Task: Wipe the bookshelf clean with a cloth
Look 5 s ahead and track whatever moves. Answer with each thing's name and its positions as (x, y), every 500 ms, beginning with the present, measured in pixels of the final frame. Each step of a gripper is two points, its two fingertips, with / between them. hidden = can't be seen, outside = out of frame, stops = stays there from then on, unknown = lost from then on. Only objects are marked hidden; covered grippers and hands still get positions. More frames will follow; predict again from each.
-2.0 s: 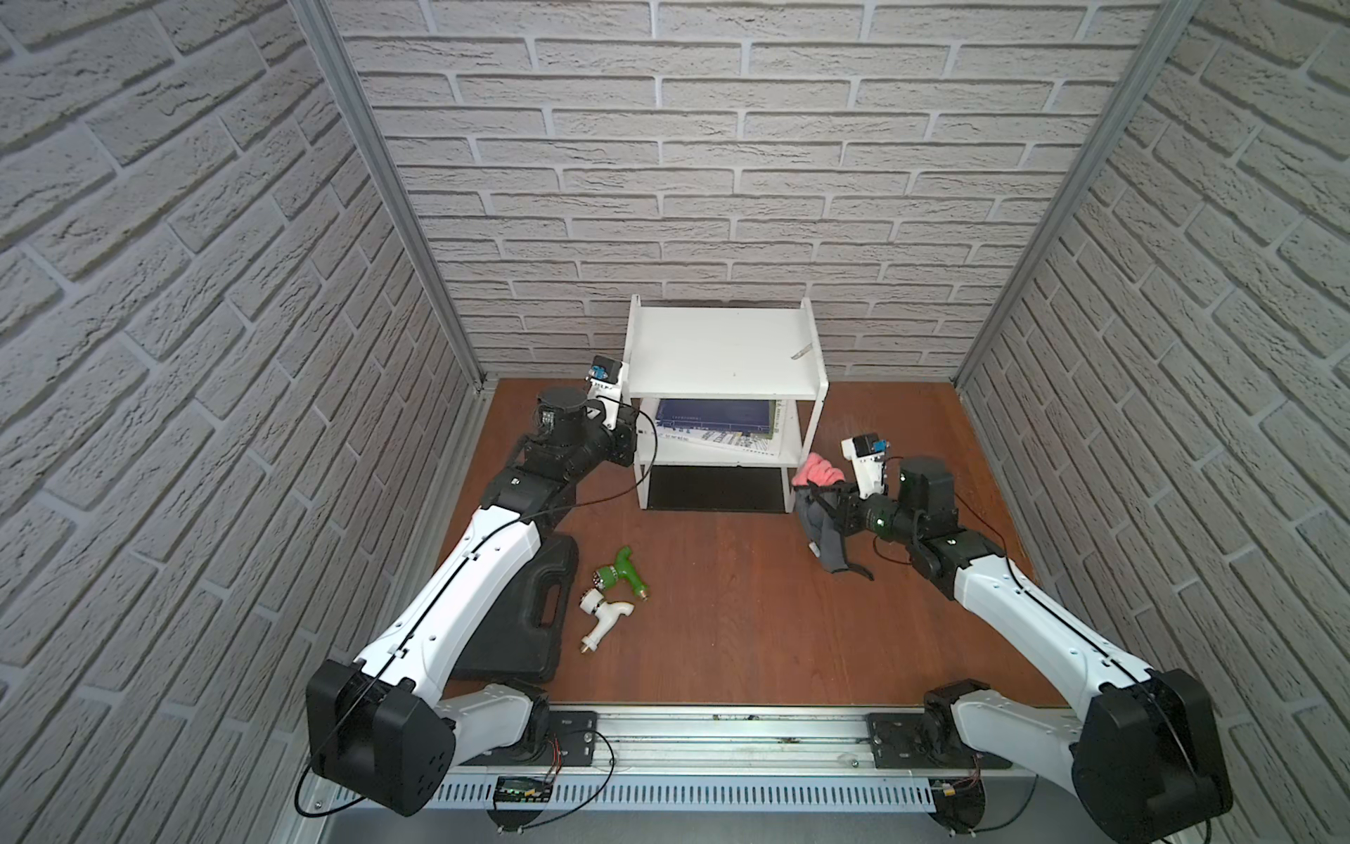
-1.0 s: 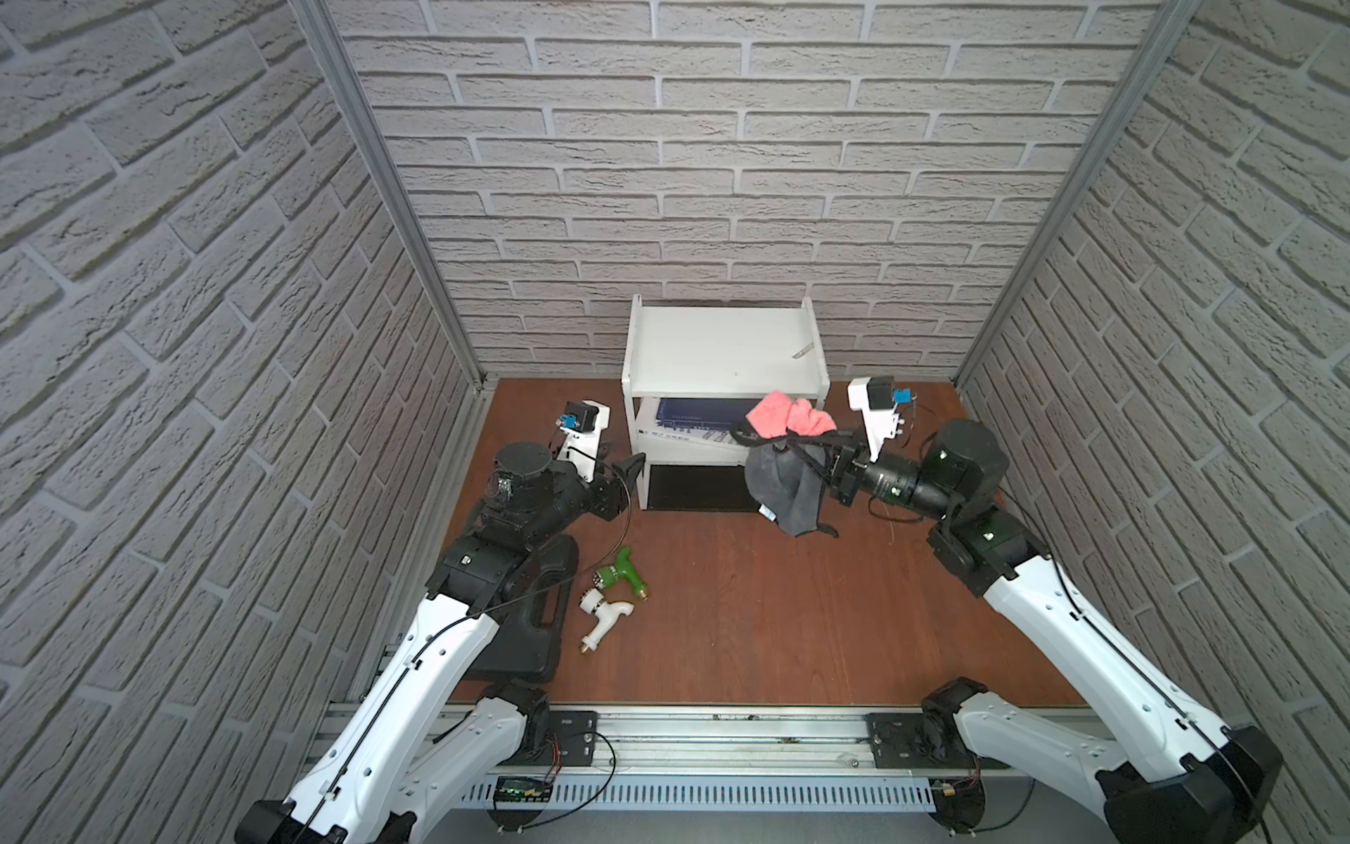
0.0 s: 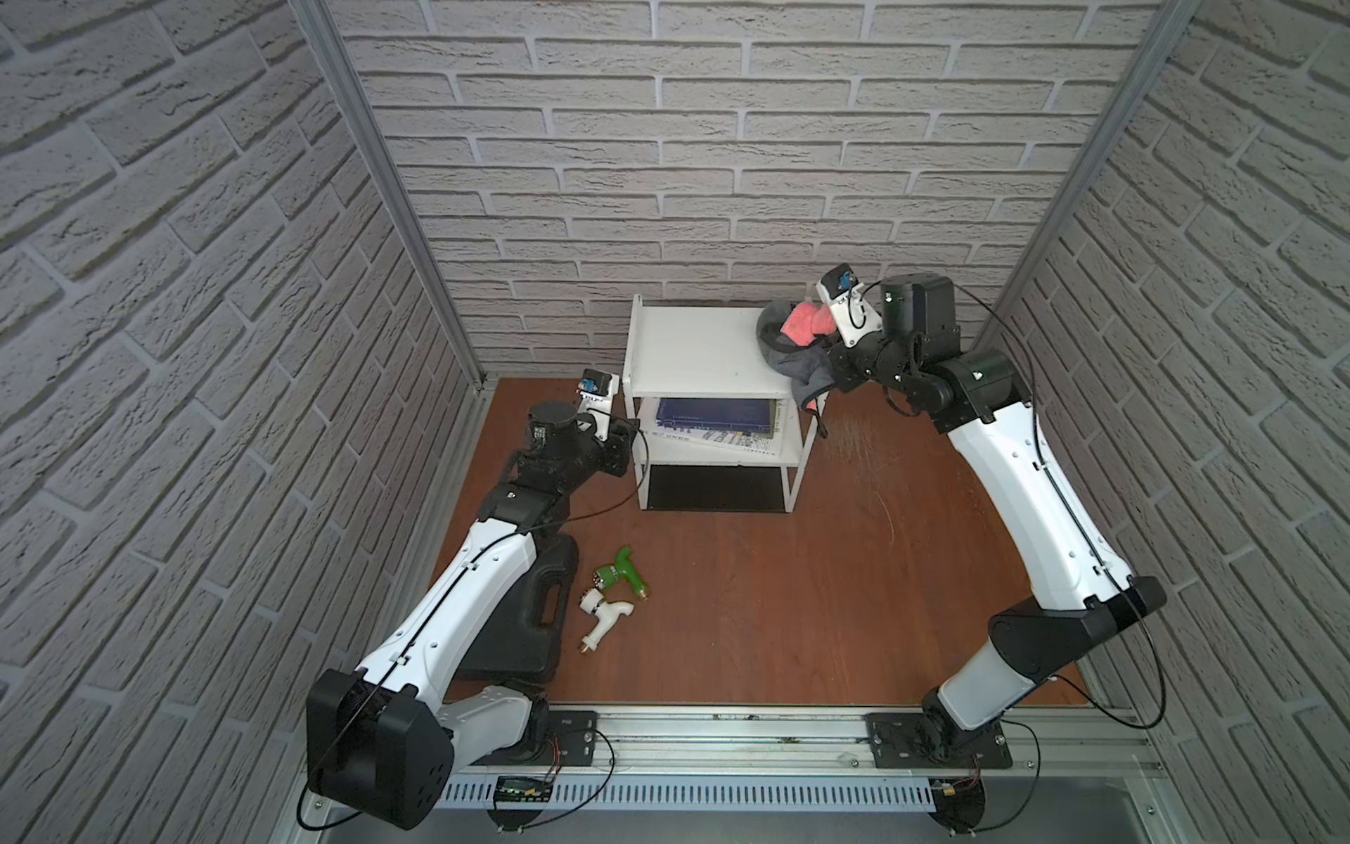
grey and pink cloth: (797, 350) (815, 368) (819, 380) (820, 383) (802, 365) (803, 383) (832, 369) (834, 347) (810, 326) (817, 324) (829, 329)
robot's right gripper: (831, 339)/(836, 337) (849, 377)/(854, 374) (846, 420)/(851, 418) (841, 380)/(846, 378) (807, 329)/(812, 327) (829, 367)/(834, 365) (838, 325)/(843, 324) (867, 292)/(873, 290) (809, 304)/(813, 303) (862, 318)/(867, 317) (821, 307)/(825, 305)

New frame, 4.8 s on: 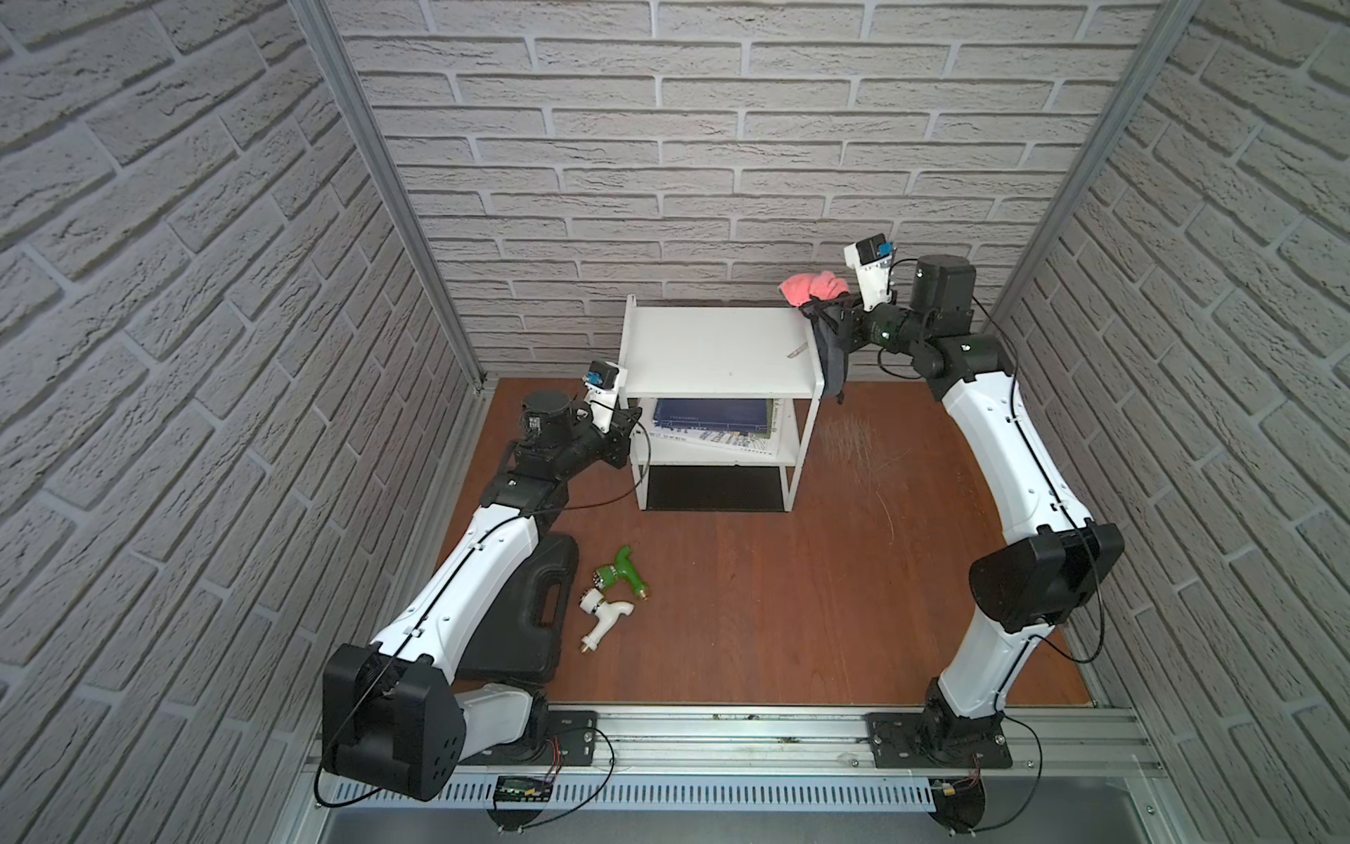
grey and pink cloth: (825, 327) (835, 337) (822, 361) (775, 373) (755, 379) (781, 370) (745, 377) (757, 348) (694, 315) (727, 338) (688, 391)
robot's right gripper: (819, 306)/(823, 304) (827, 310)/(831, 309) (829, 364)/(833, 362) (837, 368)/(841, 363) (800, 341)/(806, 338) (822, 326)/(826, 322) (731, 348)/(735, 343) (801, 321)/(805, 317) (720, 287)/(724, 284) (718, 316)/(721, 312) (682, 383)/(684, 377)

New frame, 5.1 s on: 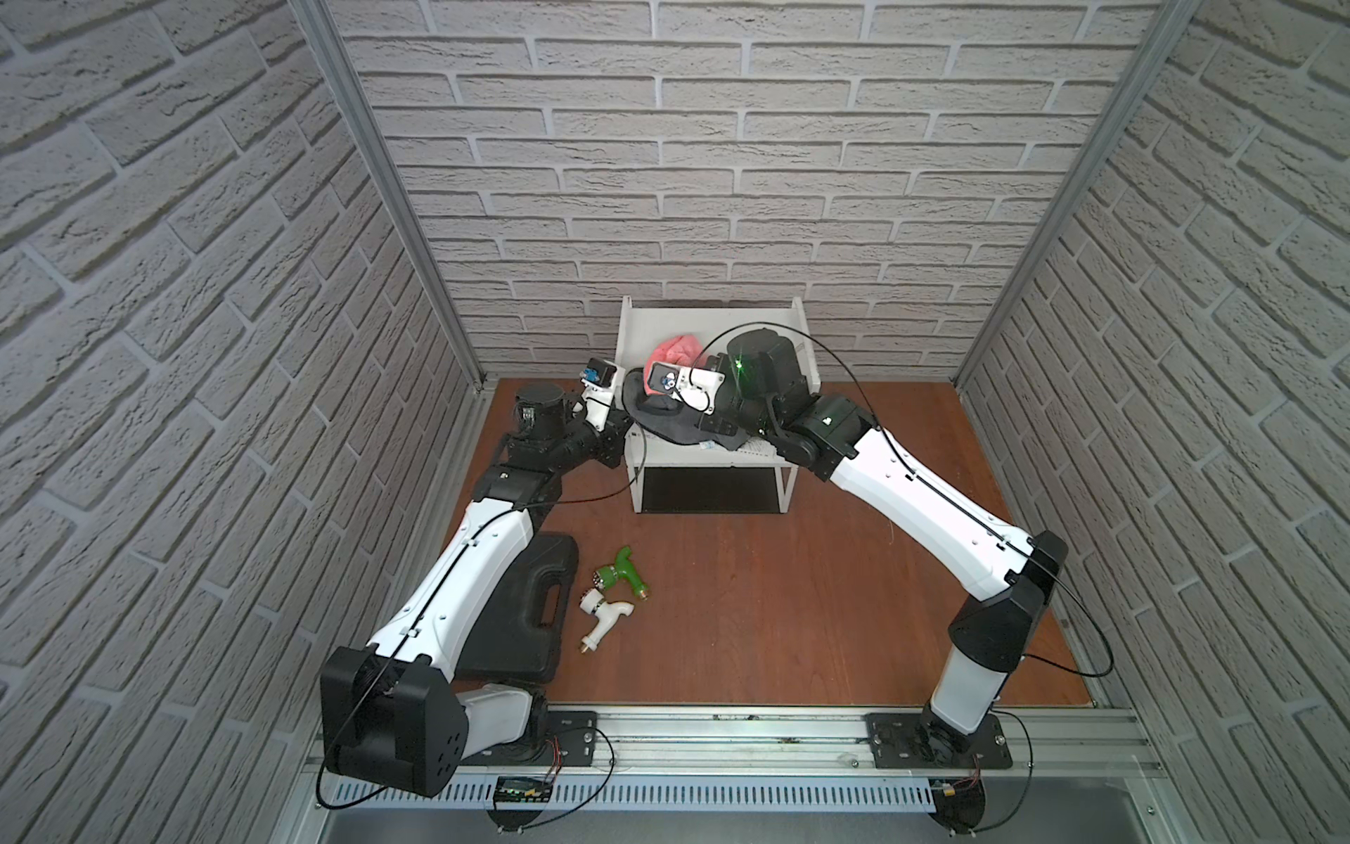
grey and pink cloth: (681, 399) (766, 399) (788, 446) (734, 477) (749, 479) (766, 475) (671, 468) (636, 452) (594, 419) (588, 382) (603, 321)
robot's left gripper: (629, 411)/(634, 413) (628, 411)/(633, 414) (587, 409)/(624, 421) (639, 446)/(672, 479) (723, 450)/(755, 492) (750, 458)/(770, 480) (667, 469)/(670, 470) (605, 421)/(608, 421) (581, 439)/(585, 439) (586, 376)/(589, 376) (614, 327)/(617, 327)
robot's right gripper: (693, 378)/(695, 372) (802, 385)/(805, 380) (784, 441)/(787, 437) (746, 445)/(748, 444) (742, 448)/(744, 448) (747, 444)/(749, 445) (783, 447)/(811, 441) (777, 437)/(806, 421) (776, 432)/(802, 418) stops

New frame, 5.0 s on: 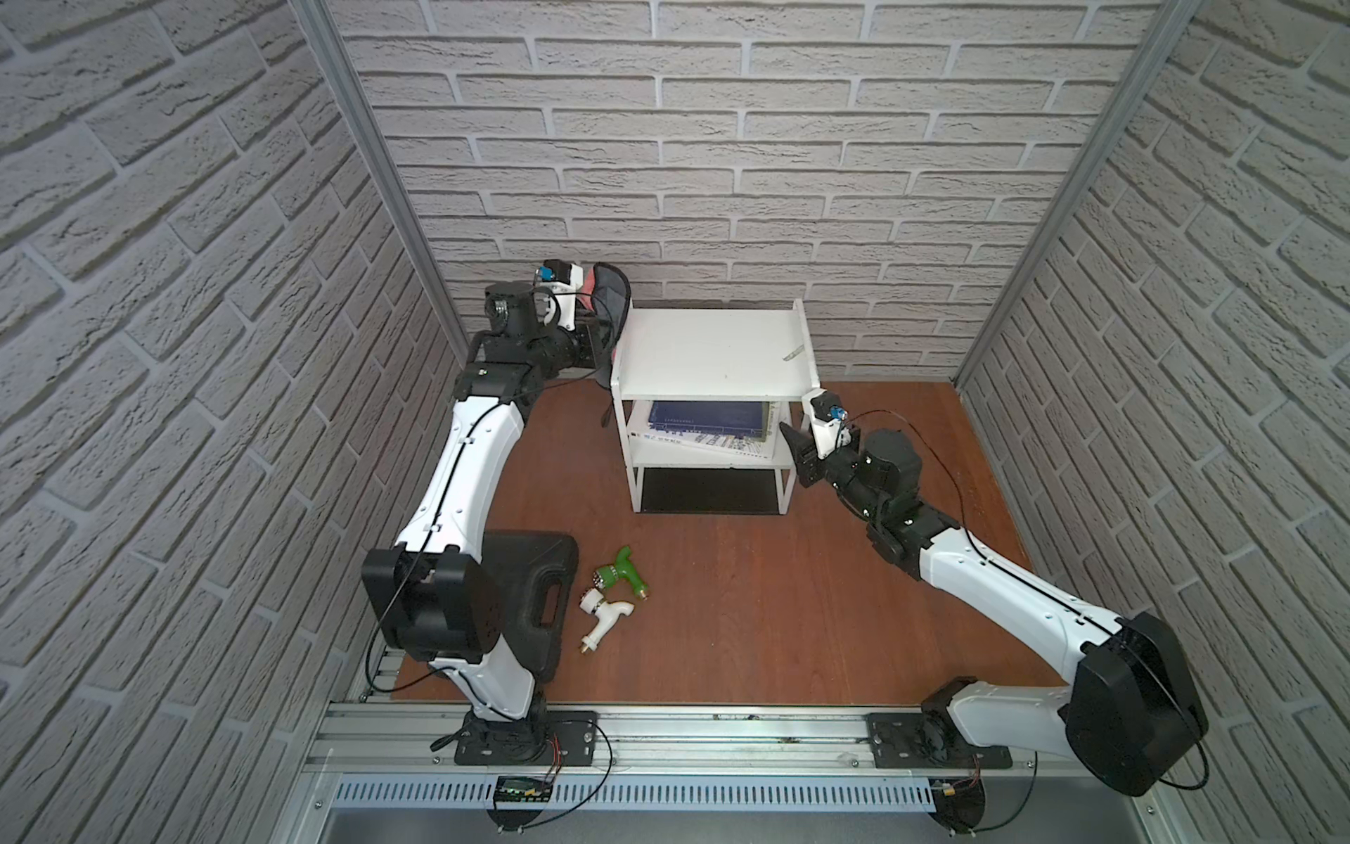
grey and pink cloth: (603, 321) (607, 293) (620, 344) (635, 333) (651, 310) (650, 325) (651, 316) (640, 376) (617, 424) (599, 416) (583, 380)
robot's left gripper: (614, 327)/(617, 327) (617, 303)/(620, 304) (583, 367)/(587, 367) (625, 333)/(628, 334) (660, 301)/(663, 302) (633, 325)/(636, 326) (637, 306)/(640, 307) (614, 368)/(617, 369) (599, 413)/(602, 413) (622, 411)/(625, 412) (561, 394)/(564, 394)

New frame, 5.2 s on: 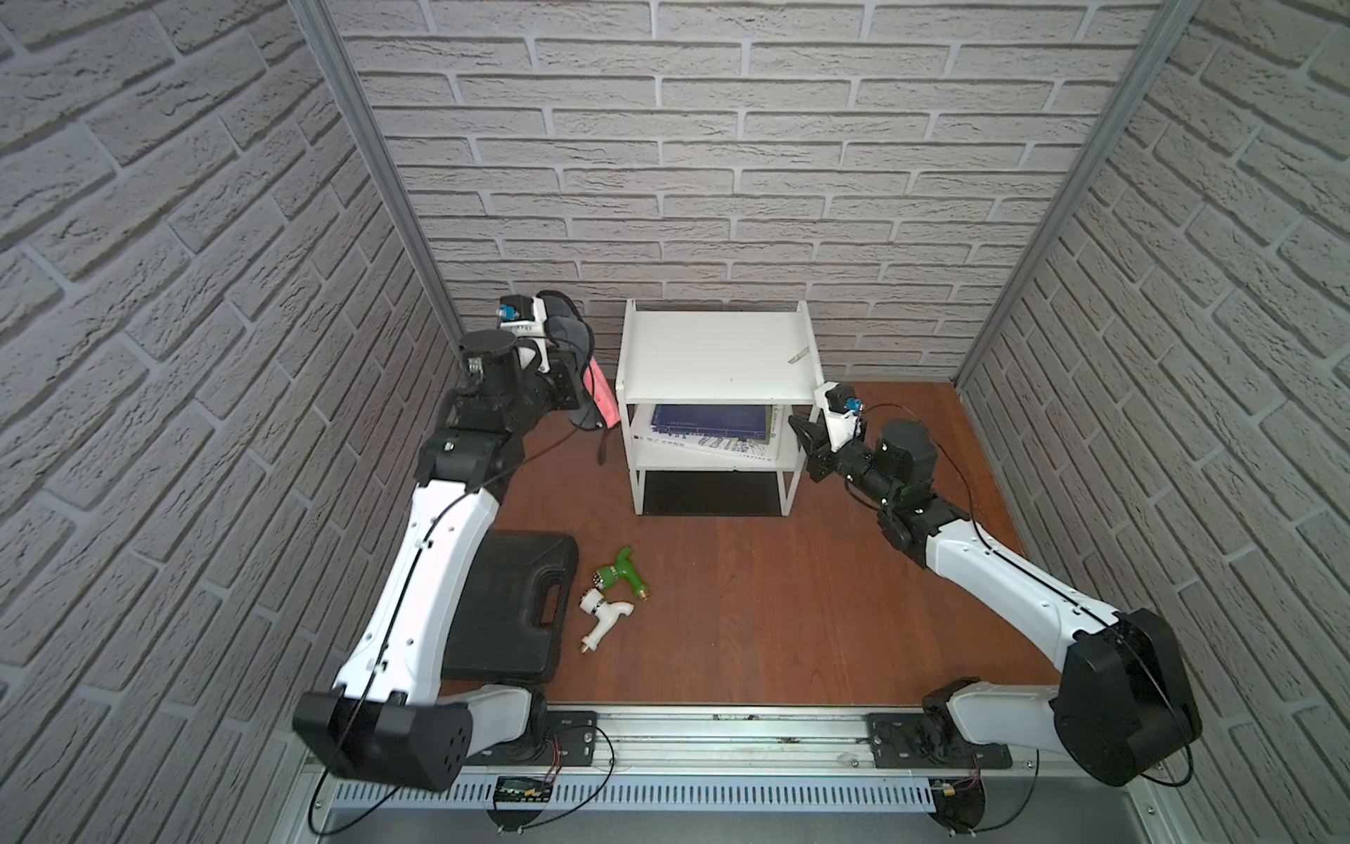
grey and pink cloth: (576, 365) (601, 333) (600, 365) (645, 323) (699, 336) (740, 354) (718, 364) (682, 380) (707, 395) (735, 454) (727, 549)
robot's left gripper: (572, 358)/(576, 357) (615, 336)/(618, 336) (598, 355)/(601, 356) (635, 302)/(639, 303) (663, 312)/(666, 313) (730, 338)/(733, 339) (757, 360)/(760, 362) (709, 370)/(712, 371) (664, 392)/(668, 392) (673, 424)/(676, 425) (727, 549)/(742, 559)

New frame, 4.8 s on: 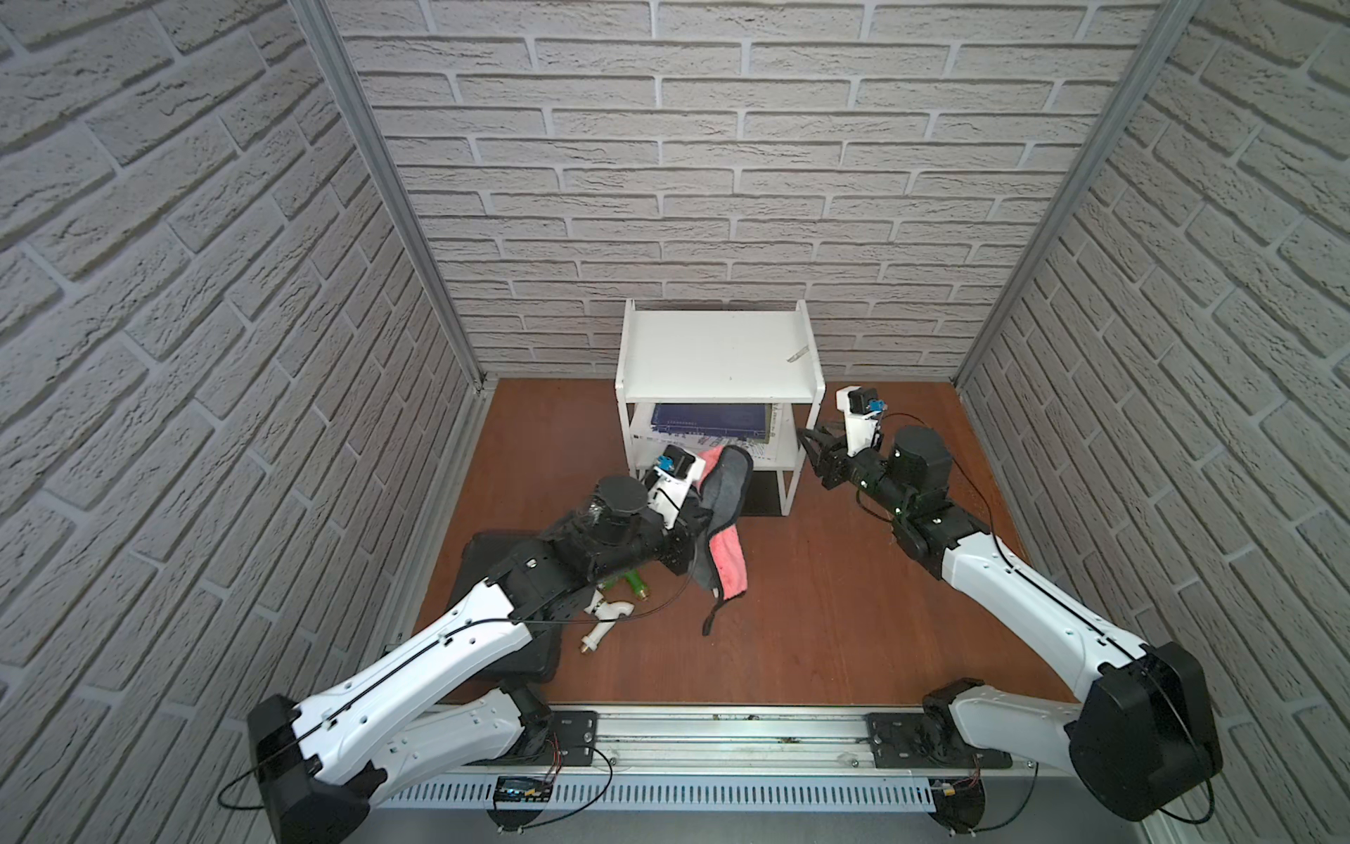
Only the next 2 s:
grey and pink cloth: (719, 523) (738, 589) stops
robot's left gripper: (710, 509)/(713, 511) (731, 553)/(765, 603) (518, 506)/(577, 505) (501, 517)/(553, 511) (526, 477)/(575, 479)
robot's right gripper: (799, 431)/(816, 424) (820, 422)/(842, 417) (893, 460)/(950, 473) (893, 498)/(946, 509) (864, 485)/(914, 488)

